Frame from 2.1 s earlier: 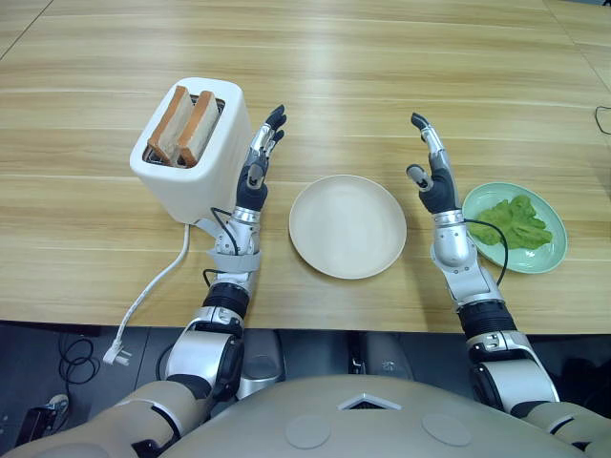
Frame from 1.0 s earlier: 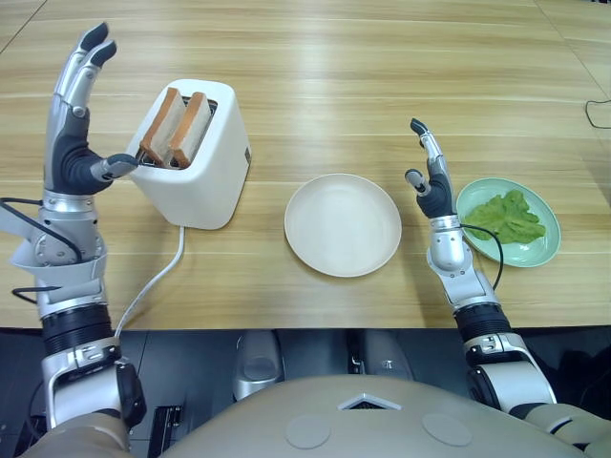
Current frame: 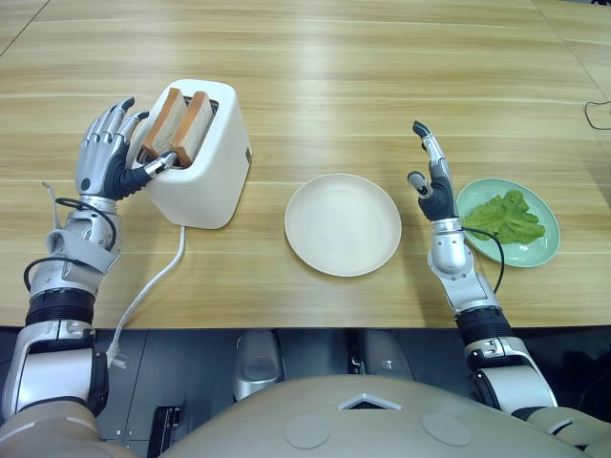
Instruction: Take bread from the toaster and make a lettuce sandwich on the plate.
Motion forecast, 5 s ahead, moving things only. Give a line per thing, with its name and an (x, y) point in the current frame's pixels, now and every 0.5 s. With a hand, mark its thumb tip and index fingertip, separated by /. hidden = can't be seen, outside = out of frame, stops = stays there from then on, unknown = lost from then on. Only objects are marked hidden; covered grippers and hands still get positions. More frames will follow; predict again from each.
white bread slice: (168, 134) (168, 133) (162, 124) (151, 89) (139, 41) (192, 53) (344, 156) (346, 221) (346, 241) (343, 230) (342, 228)
green lettuce leaf: (504, 219) (504, 219) (504, 219) (504, 219) (504, 219) (506, 220) (510, 222) (512, 221) (520, 217) (520, 213) (520, 206)
beige plate: (343, 225) (343, 225) (343, 225) (343, 225) (343, 225) (344, 225) (347, 225) (348, 225) (345, 239) (341, 227) (338, 221)
mint green plate: (509, 222) (509, 222) (509, 222) (509, 222) (509, 222) (510, 223) (514, 225) (516, 225) (531, 218) stops
left robot hand: (175, 155)/(147, 114) (162, 146)/(150, 129) (150, 125)/(139, 112) (132, 81)/(118, 72) (112, 30)/(94, 27) (169, 34)/(150, 32) (342, 118)/(327, 111) (358, 191)/(346, 179) (363, 211)/(362, 194) (356, 193)/(357, 177) (354, 175)/(357, 154)
right robot hand: (411, 176)/(414, 123) (411, 176)/(414, 123) (411, 176)/(414, 125) (415, 175)/(419, 124) (420, 172)/(426, 120) (447, 177)/(465, 127) (506, 197)/(551, 153) (504, 248)/(537, 215) (514, 241)/(528, 218) (525, 231)/(528, 216) (526, 214)/(530, 200)

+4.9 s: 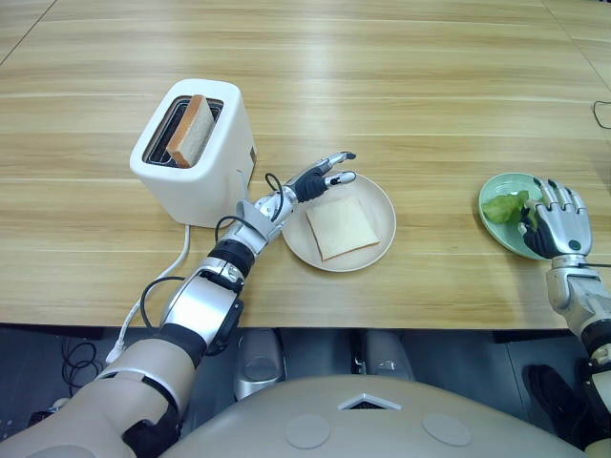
white bread slice: (192, 135) (192, 135) (191, 135) (191, 134) (190, 134) (189, 132) (189, 131) (179, 113) (171, 60) (259, 84) (292, 140)
green lettuce leaf: (518, 209) (525, 194) (456, 197) (387, 200) (318, 203) (327, 205) (337, 208) (343, 209) stops
left robot hand: (354, 176)/(355, 156) (352, 173)/(365, 149) (302, 165)/(302, 133) (251, 158)/(239, 118) (200, 151)/(177, 102) (196, 147)/(176, 109) (192, 143)/(175, 115) (175, 118)/(159, 99) (148, 55)/(129, 38) (229, 77)/(218, 59) (271, 128)/(262, 113)
right robot hand: (523, 218)/(527, 204) (538, 198)/(544, 184) (468, 193)/(470, 181) (397, 189)/(396, 178) (327, 185)/(323, 175) (339, 200)/(340, 171) (351, 214)/(358, 168) (360, 223)/(370, 163) (364, 217)/(375, 157) (373, 212)/(388, 149) (358, 240)/(364, 177)

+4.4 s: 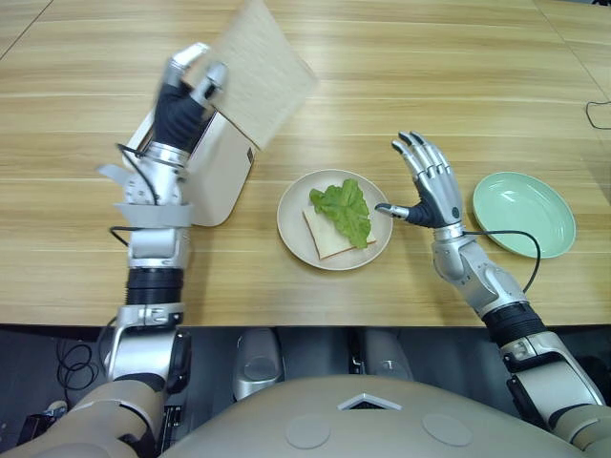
white bread slice: (339, 226) (341, 227) (343, 228) (343, 229) (340, 228) (339, 228) (339, 228) (340, 227) (341, 226) (333, 192) (331, 173)
white bread slice: (252, 73) (285, 129) (319, 184) (339, 218) (338, 222) (338, 223) (341, 223) (342, 221) (342, 220) (334, 186) (331, 168)
green lettuce leaf: (343, 209) (345, 212) (347, 214) (348, 215) (348, 215) (347, 215) (347, 215) (347, 214) (347, 213) (338, 179) (336, 162)
beige plate: (334, 219) (336, 221) (338, 222) (337, 223) (334, 223) (332, 223) (332, 223) (333, 222) (334, 220) (326, 187) (323, 170)
left robot hand: (221, 67)/(209, 49) (263, 118)/(253, 102) (305, 170)/(296, 156) (326, 194)/(321, 180) (317, 177)/(317, 161) (290, 145)/(297, 112) (292, 173)/(303, 155) (303, 230)/(313, 229) (301, 277)/(310, 273) (305, 241)/(310, 230) (283, 193)/(303, 149)
right robot hand: (376, 207)/(392, 143) (361, 234)/(369, 171) (345, 261)/(345, 199) (336, 277)/(331, 218) (335, 275)/(331, 222) (335, 274)/(330, 223) (378, 261)/(356, 193) (387, 269)/(362, 213) (354, 296)/(344, 281) (351, 248)/(346, 240) (351, 207)/(360, 177)

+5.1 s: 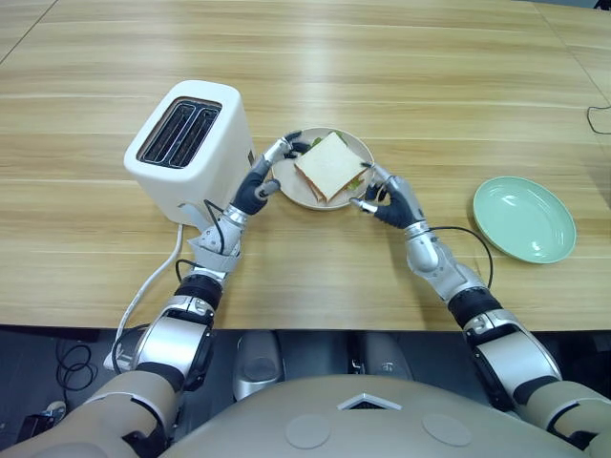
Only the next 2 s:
left robot hand: (277, 184)/(301, 133) (268, 181)/(295, 125) (259, 178)/(288, 117) (254, 176)/(285, 111) (260, 177)/(291, 111)
right robot hand: (351, 200)/(363, 164) (376, 195)/(382, 148) (400, 189)/(402, 132) (419, 184)/(418, 119) (421, 183)/(420, 118)

